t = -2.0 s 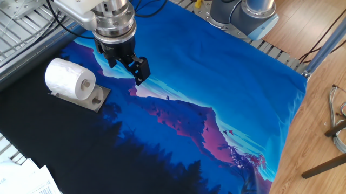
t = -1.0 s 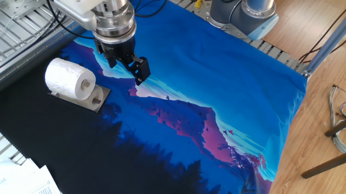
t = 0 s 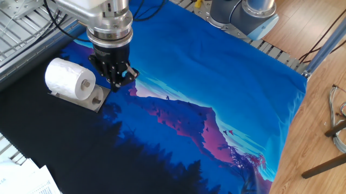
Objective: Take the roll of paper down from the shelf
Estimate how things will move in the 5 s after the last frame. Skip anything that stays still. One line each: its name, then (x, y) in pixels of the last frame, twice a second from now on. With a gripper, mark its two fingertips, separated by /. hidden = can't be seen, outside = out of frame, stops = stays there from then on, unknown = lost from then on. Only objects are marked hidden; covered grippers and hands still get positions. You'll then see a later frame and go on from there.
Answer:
gripper: (117, 90)/(113, 88) (118, 75)/(99, 75) (118, 63)/(90, 76) (118, 64)/(94, 80) (120, 67)/(95, 82) (114, 64)/(94, 82) (112, 54)/(97, 75) (100, 42)/(87, 62) (83, 40)/(69, 58) (82, 46)/(66, 63) (82, 46)/(66, 64)

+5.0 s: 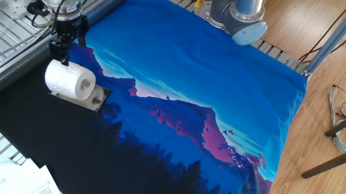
white paper roll: (70, 79) (70, 79) (70, 79) (70, 79) (72, 83) (75, 85) (79, 87) (85, 90) (90, 92) (93, 91) (94, 88)
gripper: (83, 47)/(67, 64) (80, 46)/(64, 64) (76, 56)/(61, 74) (76, 64)/(60, 81) (80, 71)/(64, 88) (86, 75)/(69, 92) (91, 76)/(74, 94) (97, 80)/(79, 97) (105, 81)/(85, 98) (112, 81)/(91, 98) (110, 77)/(91, 94)

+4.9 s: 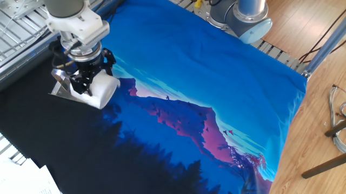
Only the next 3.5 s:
white paper roll: (94, 88) (91, 85) (94, 86) (110, 88) (124, 92) (132, 91) stops
gripper: (110, 76)/(90, 94) (104, 75)/(89, 91) (108, 76)/(93, 91) (122, 78)/(105, 93) (135, 80)/(112, 95) (137, 85)/(112, 98) (130, 86)/(108, 93) (114, 84)/(109, 85)

